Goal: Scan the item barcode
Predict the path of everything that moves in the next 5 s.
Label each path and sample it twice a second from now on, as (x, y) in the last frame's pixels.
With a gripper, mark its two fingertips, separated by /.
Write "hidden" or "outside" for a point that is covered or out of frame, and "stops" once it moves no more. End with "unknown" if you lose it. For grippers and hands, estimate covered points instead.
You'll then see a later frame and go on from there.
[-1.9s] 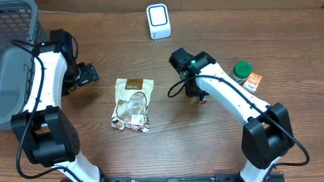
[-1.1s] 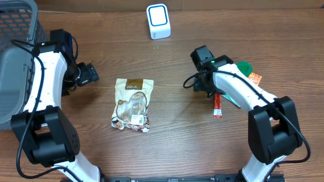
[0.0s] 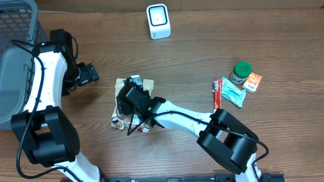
beige snack pouch with clear window: (133, 105) (137, 102) (150, 97) (164, 95) stops
right gripper: (120, 107)/(147, 100) (125, 106)/(149, 100) (136, 104)/(159, 98) (147, 98)/(174, 93) (149, 95)/(177, 91) (154, 96)/(178, 89) (157, 106)/(178, 90) (155, 114)/(174, 92) (160, 103)/(180, 95) (172, 88)/(196, 104) (178, 85)/(202, 109)

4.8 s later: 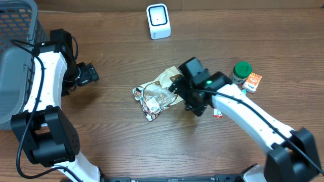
right gripper: (172, 88)/(196, 110) (182, 83)/(206, 108) (181, 82)/(207, 107) (178, 84)/(203, 107) (176, 83)/(199, 106) (173, 83)/(196, 104) (169, 84)/(192, 104) (165, 86)/(188, 106) (161, 87)/(185, 106) (160, 88)/(183, 106) (163, 87)/(187, 101)

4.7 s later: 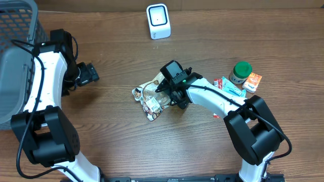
beige snack pouch with clear window: (162, 93) (162, 93) (162, 93) (162, 93) (162, 93) (160, 97) (154, 99) (145, 98) (143, 99) (142, 93) (141, 75)
right gripper: (159, 89)/(182, 106) (167, 85)/(191, 96) (174, 86)/(199, 90) (175, 85)/(200, 88) (172, 91)/(193, 86) (170, 93)/(181, 92) (165, 93)/(168, 95) (157, 92)/(159, 94) (155, 93)/(157, 95) (155, 88)/(157, 90) (156, 72)/(158, 74)

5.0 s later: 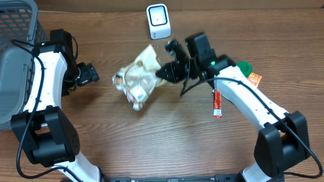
beige snack pouch with clear window: (141, 77) (146, 50) (152, 22) (158, 0) (161, 1) (163, 2) (160, 2) (165, 1) (157, 7) (165, 10) (178, 10)
right gripper: (156, 73)/(158, 75) (158, 47)/(161, 50) (161, 22)/(164, 24) (164, 0)/(167, 2) (161, 1)/(164, 2) (158, 2)/(162, 2) (154, 2)/(158, 2) (159, 1)/(163, 1) (152, 11)/(156, 11) (161, 13)/(165, 12) (175, 13)/(179, 12)

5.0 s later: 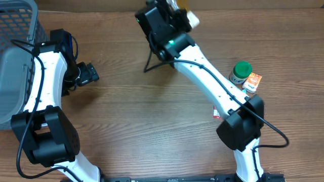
beige snack pouch with clear window: (178, 10) (188, 97) stops
right gripper: (175, 13)/(179, 12) (190, 76)/(215, 73) (187, 67)/(212, 65) (184, 60)/(211, 58) (184, 60)/(211, 58) (188, 54)/(220, 53) (223, 53)/(265, 51) (270, 65)/(314, 62) outside (278, 126)/(311, 121) (234, 103)/(263, 96)

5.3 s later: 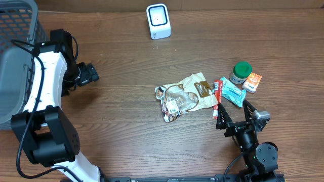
left gripper: (67, 93)/(96, 78) (67, 93)/(96, 78) (67, 93)/(96, 78) (63, 91)/(94, 76) (45, 87)/(81, 69) (34, 98)/(72, 80) (54, 116)/(91, 106) (58, 104)/(93, 100) (70, 103)/(101, 100) (75, 107)/(108, 103) (75, 107)/(108, 104)

